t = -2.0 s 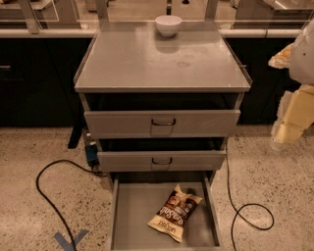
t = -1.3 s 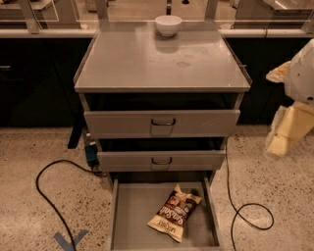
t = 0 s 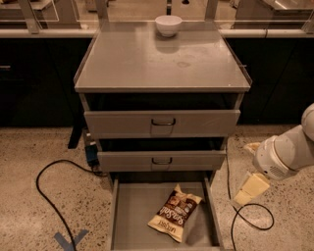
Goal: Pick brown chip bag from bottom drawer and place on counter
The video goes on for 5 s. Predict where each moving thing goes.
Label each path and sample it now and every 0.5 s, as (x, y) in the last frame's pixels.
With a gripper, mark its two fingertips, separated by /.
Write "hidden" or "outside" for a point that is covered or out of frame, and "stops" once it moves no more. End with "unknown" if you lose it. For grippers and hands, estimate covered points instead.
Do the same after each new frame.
robot gripper with yellow fingers: (235, 204)/(245, 147) (224, 209)/(234, 154) (212, 216)/(222, 162) (200, 222)/(211, 169) (188, 228)/(200, 177) (186, 227)/(191, 176) (183, 222)/(186, 175) (179, 219)/(181, 178) (177, 221)/(179, 180) (174, 224)/(177, 184) (170, 227)/(176, 188)

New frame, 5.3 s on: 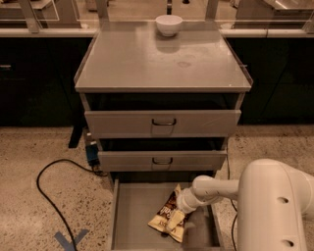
brown chip bag: (176, 213) (176, 213) (176, 213) (175, 213) (174, 214) (173, 218) (172, 219) (171, 218) (170, 212) (168, 208) (166, 198)
robot gripper with yellow fingers: (168, 229)/(176, 191) (169, 229)/(175, 192) (169, 228)/(174, 193) (168, 229)/(174, 195) (168, 226)/(172, 198) (167, 221)/(170, 203) (167, 218)/(168, 208) (167, 216)/(168, 208) (166, 211)/(167, 204) (166, 207)/(167, 201) (164, 197)/(165, 191)

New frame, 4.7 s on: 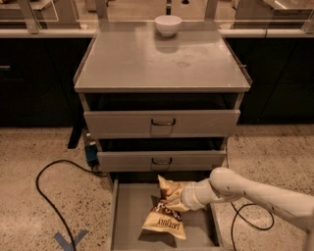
brown chip bag: (168, 207) (166, 194) (164, 181) (163, 164) (167, 140) (170, 116) (170, 87) (172, 59) (173, 32) (179, 29) (181, 42)
robot gripper with yellow fingers: (166, 206)/(167, 200) (163, 193)/(165, 186) (161, 180)/(162, 173) (161, 163)/(162, 156) (166, 138)/(167, 130) (171, 112)/(172, 104) (171, 82)/(173, 73) (172, 52)/(173, 43) (173, 23)/(174, 14) (179, 19)/(180, 12) (180, 35)/(182, 28)

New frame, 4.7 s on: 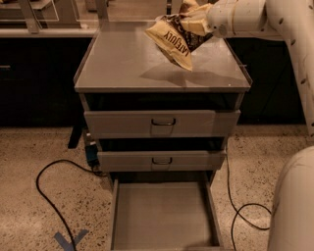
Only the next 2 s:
brown chip bag: (181, 32) (180, 47) (179, 54) (177, 57) (178, 59)
robot gripper with yellow fingers: (181, 23)/(182, 15) (180, 40)/(182, 34) (179, 49)/(181, 43) (177, 53)/(180, 46) (174, 56)/(182, 45)

